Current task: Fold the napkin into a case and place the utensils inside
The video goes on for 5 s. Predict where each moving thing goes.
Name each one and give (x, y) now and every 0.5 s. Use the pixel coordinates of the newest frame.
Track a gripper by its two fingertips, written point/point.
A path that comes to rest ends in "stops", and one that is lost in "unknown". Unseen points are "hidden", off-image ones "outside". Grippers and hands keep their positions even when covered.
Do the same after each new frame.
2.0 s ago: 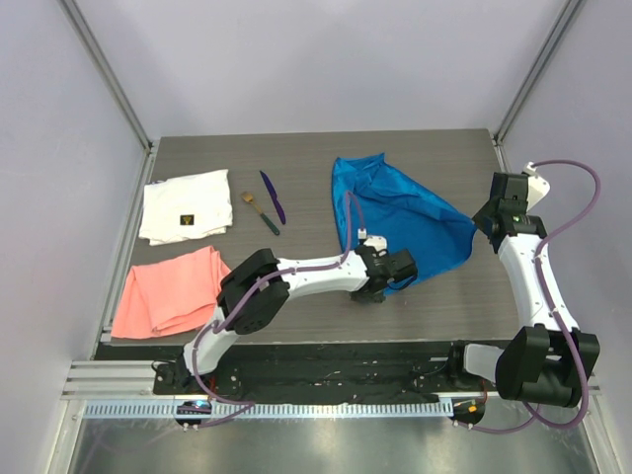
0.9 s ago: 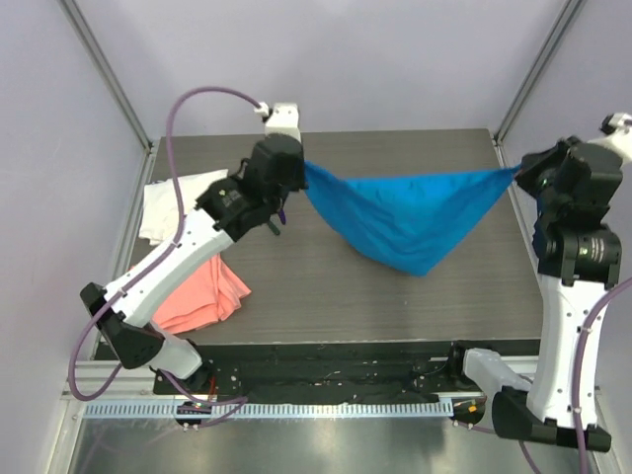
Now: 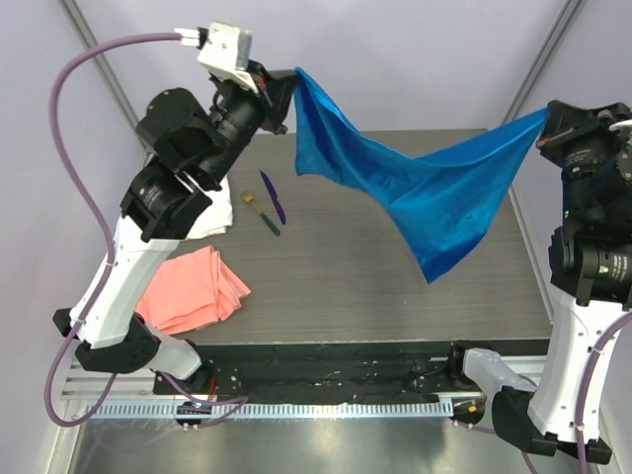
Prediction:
blue cloth napkin: (421, 179) (407, 226) (442, 278) (462, 286) (448, 274) (447, 274) (446, 274) (439, 267) (424, 255) (409, 242) (408, 243)
robot's left gripper: (298, 73)/(298, 73) (229, 115)/(229, 115) (264, 105)/(265, 105) (353, 200)/(363, 204) (395, 256)/(411, 268) (388, 242)/(405, 251) (392, 284)/(410, 297) (406, 320)/(407, 321) (329, 230)/(338, 230) (369, 259)/(373, 262) (358, 241)/(367, 245)
robot's right gripper: (559, 103)/(559, 103) (626, 203)/(626, 203) (595, 184)/(595, 184) (493, 160)/(493, 160) (491, 156)/(491, 156) (473, 141)/(476, 143) (465, 142)/(490, 159) (460, 182)/(492, 201) (444, 220)/(474, 238) (450, 221)/(475, 239) (465, 190)/(490, 210)

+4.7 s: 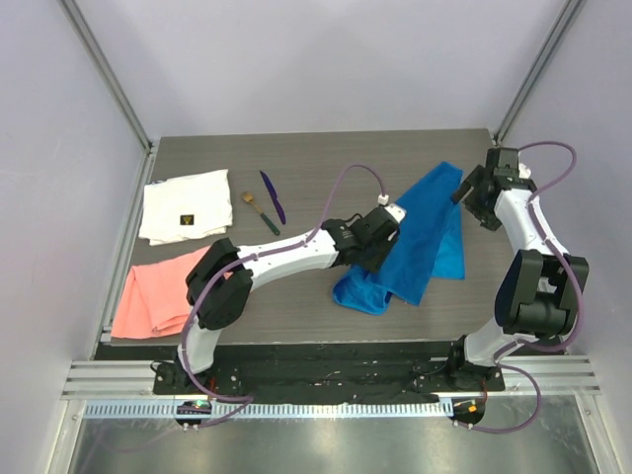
blue cloth napkin: (410, 243) (407, 244) (410, 245) (410, 245) (410, 245) (409, 245) (399, 242) (393, 240) (393, 240) (393, 240) (405, 227)
robot's left gripper: (365, 256)/(377, 263) (381, 242)/(386, 244) (416, 297)/(419, 300) (420, 291)/(425, 297) (414, 297)/(422, 307) (414, 294)/(415, 296) (389, 270)/(389, 270) (382, 250)/(382, 250) (384, 251)/(384, 251) (385, 248)/(385, 248) (363, 224)/(363, 224)
robot's right gripper: (457, 204)/(481, 223) (465, 191)/(490, 212) (488, 157)/(515, 179) (489, 161)/(516, 183) (486, 165)/(513, 186) (484, 168)/(510, 190) (463, 180)/(486, 196) (467, 175)/(477, 181) (462, 177)/(472, 181) (463, 178)/(468, 180) (469, 181)/(469, 181)

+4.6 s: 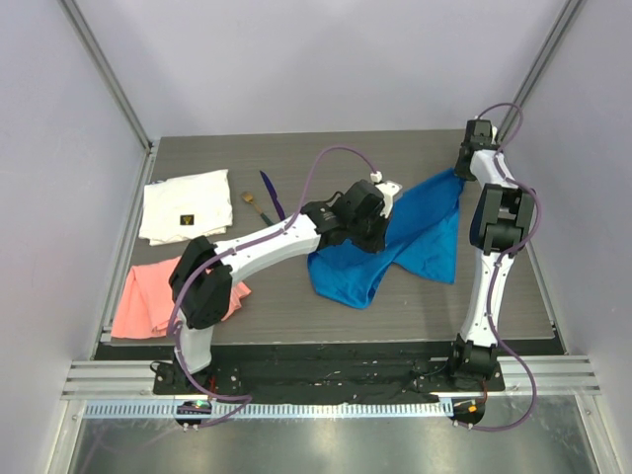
blue cloth napkin: (393, 240) (407, 224) (420, 211) (417, 229) (395, 262) (384, 244) (377, 223) stops
robot's left gripper: (383, 247)/(383, 247) (360, 211)/(360, 211) (333, 165)/(333, 166) (281, 151)/(281, 151) (333, 146)/(333, 146) (325, 146)/(325, 146) (311, 129)/(320, 128) (293, 123)/(310, 119) (307, 208)/(323, 205) (285, 246)/(299, 243) (276, 264)/(291, 259)
robot's right gripper: (464, 179)/(466, 179) (477, 170)/(477, 170) (556, 132)/(556, 132) (624, 168)/(624, 168) (517, 166)/(517, 166) (472, 169)/(472, 169) (460, 140)/(472, 147) (456, 144)/(480, 158) (436, 221)/(462, 237) (446, 248)/(461, 258) (452, 247)/(478, 264)

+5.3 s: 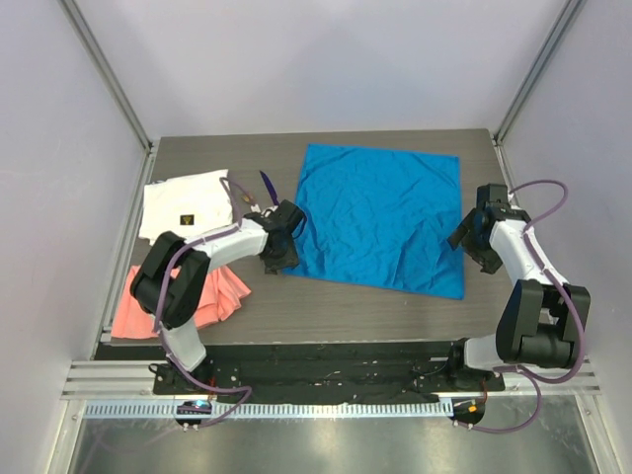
blue cloth napkin: (376, 219) (375, 220) (375, 221) (377, 221) (379, 220) (397, 211) (419, 200) (402, 222) (385, 242) (381, 242) (379, 231)
robot's left gripper: (277, 272)/(292, 267) (279, 272)/(288, 270) (287, 268)/(287, 268) (297, 260)/(297, 260) (301, 258)/(301, 257) (305, 234)/(305, 234) (300, 145)/(300, 145) (254, 119)/(254, 119) (315, 126)/(315, 126) (320, 148)/(320, 148) (322, 136)/(322, 136)
robot's right gripper: (456, 250)/(482, 270) (467, 262)/(491, 283) (457, 294)/(471, 306) (451, 296)/(464, 308) (455, 293)/(459, 297) (469, 265)/(469, 265) (549, 181)/(549, 181) (583, 205)/(583, 205) (503, 181)/(503, 181) (472, 187)/(472, 187) (473, 177)/(473, 177)

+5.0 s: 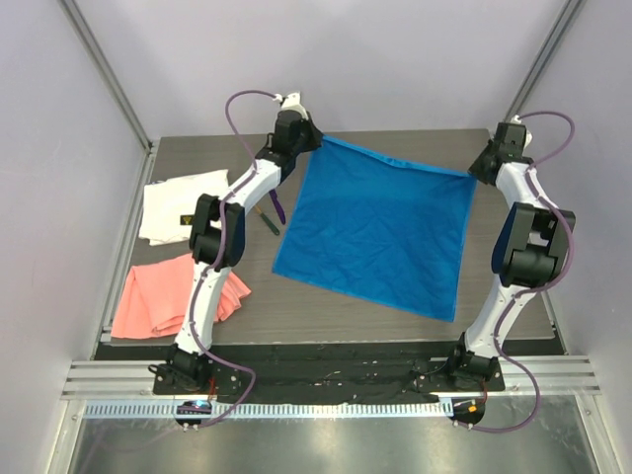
blue cloth napkin: (379, 231) (387, 229) (381, 237) (379, 249) (379, 254) stops
robot's left gripper: (322, 135)/(322, 135) (321, 150)/(321, 150) (321, 152)/(321, 152) (296, 195)/(297, 195) (287, 238)/(287, 238) (287, 244)/(287, 244) (288, 255)/(288, 255) (288, 254)/(288, 254) (287, 254)/(287, 254) (286, 262)/(286, 261) (287, 263)/(287, 263)
robot's right gripper: (473, 174)/(473, 174) (483, 163)/(483, 163) (471, 198)/(471, 198) (466, 257)/(466, 257) (466, 290)/(466, 290) (463, 298)/(464, 298) (464, 300)/(464, 300) (467, 296)/(468, 296) (463, 305)/(464, 306) stops

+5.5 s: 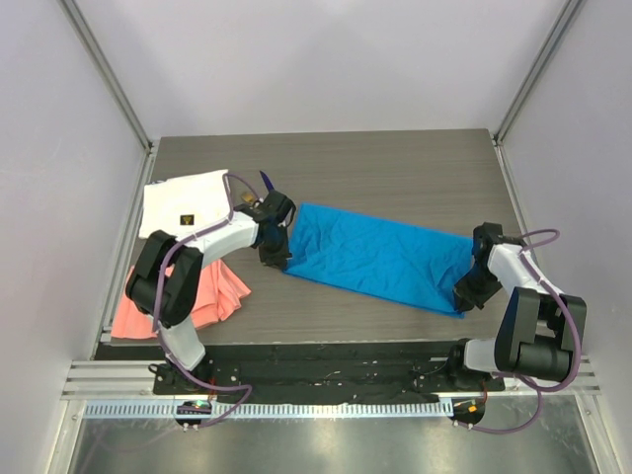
blue cloth napkin: (378, 259) (378, 259) (378, 260) (377, 261) (384, 259) (391, 255) stops
robot's left gripper: (284, 268)/(284, 268) (284, 268)/(284, 268) (284, 246)/(293, 244) (328, 227)/(328, 227) (344, 220)/(344, 220) (327, 214)/(327, 214) (356, 197)/(360, 195) (358, 211)/(361, 209) (323, 187)/(328, 183) (337, 182)/(347, 178) (332, 203)/(338, 198)
robot's right gripper: (459, 312)/(459, 312) (456, 311)/(460, 315) (452, 265)/(473, 285) (453, 244)/(453, 244) (419, 233)/(419, 233) (433, 221)/(440, 233) (409, 201)/(420, 218) (399, 203)/(407, 220) (399, 206)/(406, 222) (393, 206)/(402, 222) (363, 195)/(372, 210)

